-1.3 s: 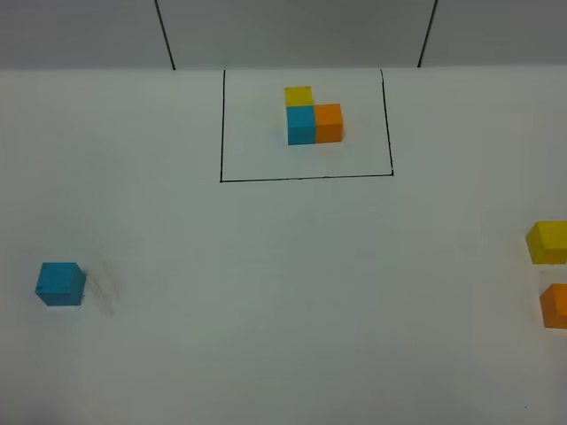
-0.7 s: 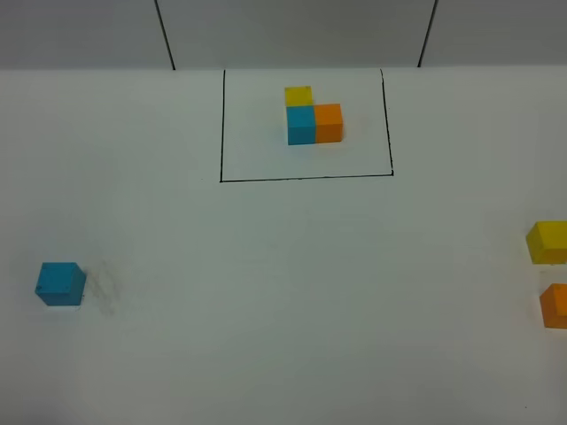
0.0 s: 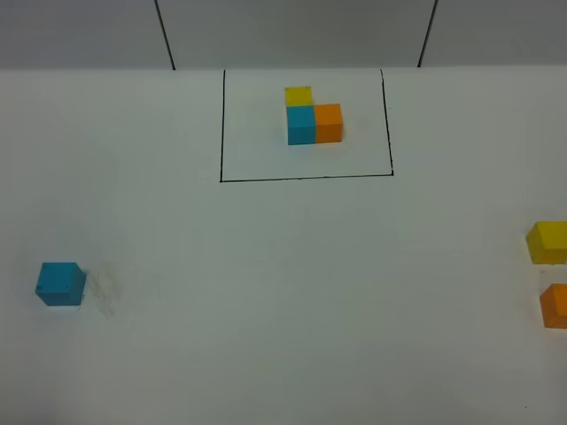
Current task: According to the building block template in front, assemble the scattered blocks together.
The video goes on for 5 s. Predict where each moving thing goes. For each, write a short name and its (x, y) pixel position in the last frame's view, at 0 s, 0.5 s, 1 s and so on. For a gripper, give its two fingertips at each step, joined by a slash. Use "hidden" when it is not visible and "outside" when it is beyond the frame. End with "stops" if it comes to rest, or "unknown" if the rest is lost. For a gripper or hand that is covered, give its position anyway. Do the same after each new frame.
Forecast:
left gripper: outside outside outside (9, 256)/(0, 258) (38, 266)/(0, 267) (69, 272)/(4, 274) (73, 271)/(4, 273) (77, 269)/(4, 271) (85, 284)/(13, 284) (89, 286)/(21, 288) (89, 289)/(23, 291)

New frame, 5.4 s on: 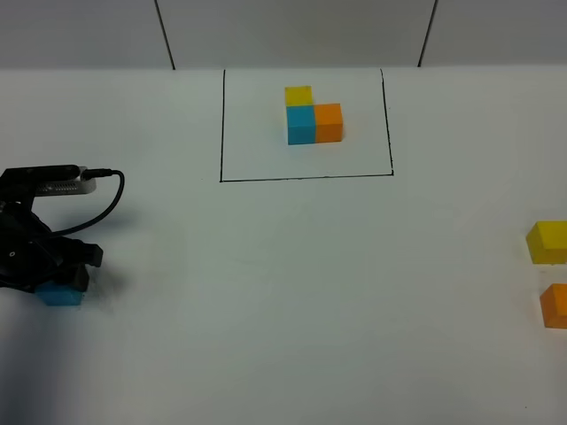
blue cube: (60, 284) (60, 281) (140, 248) (245, 214) (299, 263) (306, 276) (309, 281) (315, 282) (323, 283) stops
left gripper: (81, 290)/(31, 292) (77, 287)/(30, 287) (150, 257)/(116, 248) (247, 230)/(230, 208) (303, 288)/(295, 253) (313, 308)/(304, 267) (315, 315)/(307, 273) (318, 318)/(313, 275) (322, 321)/(321, 276) stops

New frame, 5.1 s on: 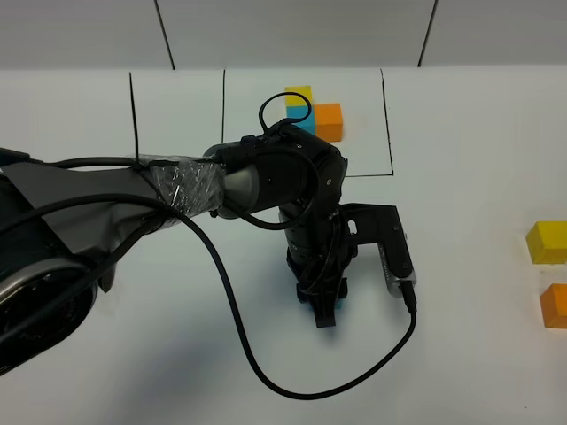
left gripper: (325, 324)/(323, 280) (324, 315)/(322, 266) (348, 245)/(338, 204) (274, 101)/(237, 93) outside outside outside outside outside outside outside

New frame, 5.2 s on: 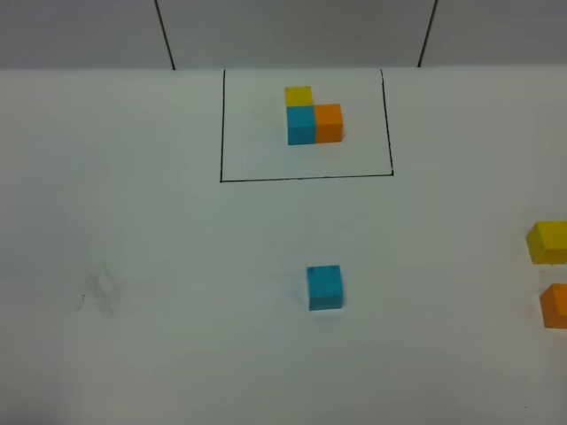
right gripper: outside outside outside outside outside outside outside outside (558, 278)/(565, 278) (543, 290)/(565, 290) (536, 300)/(565, 300)

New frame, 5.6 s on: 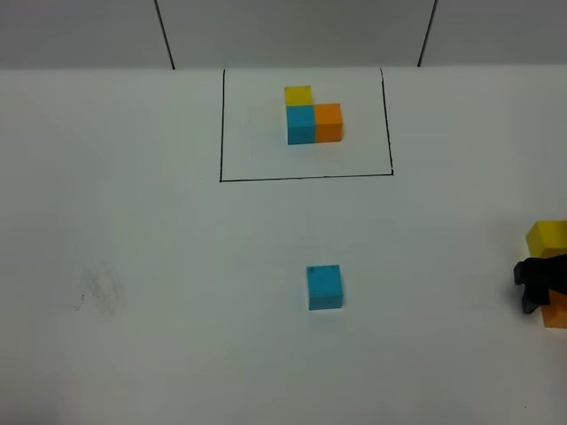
orange cube: (559, 305) (561, 309) (542, 302) (508, 289) (473, 277) (434, 274) (395, 272) (369, 272) (366, 276) (363, 280) (359, 282)
right gripper: (528, 311)/(565, 311) (542, 314)/(565, 314) (531, 317)/(549, 306) (503, 320)/(516, 288) (473, 322)/(482, 273) (442, 317)/(443, 270) (411, 313)/(404, 267) (390, 311)/(378, 266) (387, 314)/(376, 269) (383, 318)/(372, 272) (377, 322)/(367, 276)

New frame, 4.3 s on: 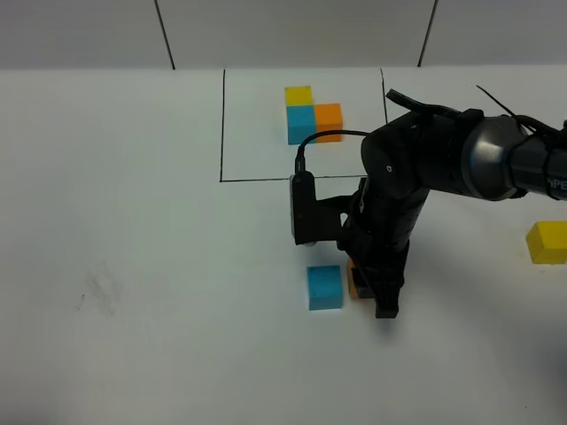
orange cube: (365, 279) (360, 282) (356, 284) (351, 287) stops
right gripper: (385, 316)/(374, 271) (379, 320)/(369, 274) (373, 324)/(363, 278) (366, 328)/(358, 281) (361, 322)/(358, 272) (360, 304)/(360, 255) (403, 217)/(388, 187) (525, 168)/(565, 159) (522, 199)/(565, 192) (519, 229)/(565, 225) (520, 245)/(565, 242)

